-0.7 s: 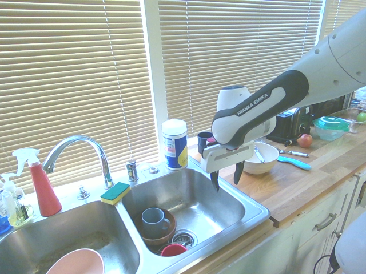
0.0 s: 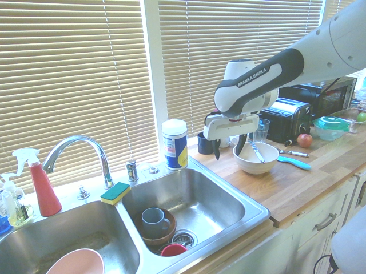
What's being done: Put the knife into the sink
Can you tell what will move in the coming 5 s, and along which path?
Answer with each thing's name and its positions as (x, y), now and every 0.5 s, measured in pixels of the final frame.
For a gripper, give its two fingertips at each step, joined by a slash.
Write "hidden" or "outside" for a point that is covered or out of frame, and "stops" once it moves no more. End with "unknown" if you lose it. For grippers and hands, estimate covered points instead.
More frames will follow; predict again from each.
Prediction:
knife with blue-white patterned handle: (257, 152) (257, 152) (257, 152) (257, 152) (257, 153) (254, 149) (248, 148) (228, 174) (207, 199) (190, 221) (189, 232)
white gripper with black fingers: (218, 160)/(237, 155) (233, 160)/(252, 156) (247, 160)/(267, 157) (253, 161)/(269, 159) (255, 161)/(263, 159) (252, 156)/(259, 155) (246, 155)/(252, 153) (226, 180)/(231, 178) (206, 205)/(211, 202) (189, 226)/(194, 223) (188, 235)/(193, 233)

